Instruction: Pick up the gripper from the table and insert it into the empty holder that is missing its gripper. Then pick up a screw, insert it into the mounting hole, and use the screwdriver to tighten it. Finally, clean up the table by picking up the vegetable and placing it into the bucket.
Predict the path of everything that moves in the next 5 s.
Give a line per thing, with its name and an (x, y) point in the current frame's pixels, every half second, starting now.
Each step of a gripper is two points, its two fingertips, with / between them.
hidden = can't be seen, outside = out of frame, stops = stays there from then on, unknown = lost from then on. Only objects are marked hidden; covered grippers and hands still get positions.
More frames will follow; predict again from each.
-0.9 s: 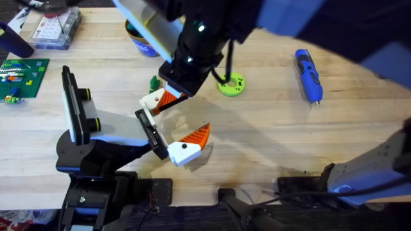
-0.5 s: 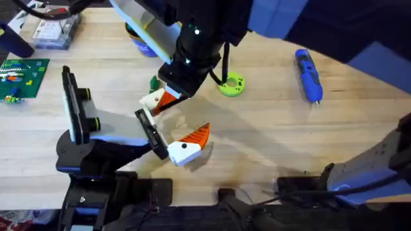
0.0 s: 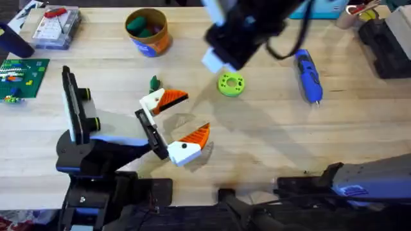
robot's right gripper: (215, 66)/(215, 66) (237, 74)/(254, 63) (238, 83)/(267, 67) (242, 85)/(270, 73) (237, 91)/(263, 79) (231, 89)/(256, 79) (231, 88)/(252, 79) (233, 88)/(247, 82) (234, 87)/(245, 82) (236, 86)/(244, 83) (238, 85)/(243, 83)

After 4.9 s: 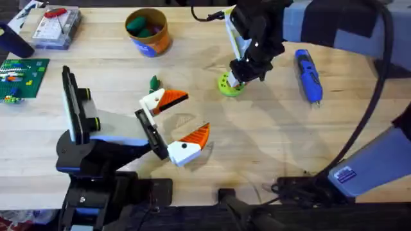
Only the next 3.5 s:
robot's right gripper: (238, 86)/(243, 83) (240, 85)/(242, 84) (241, 84)/(241, 84) (241, 85)/(241, 85) (244, 79)/(244, 79) (254, 63)/(254, 63) (219, 48)/(219, 48) (178, 79)/(178, 79)

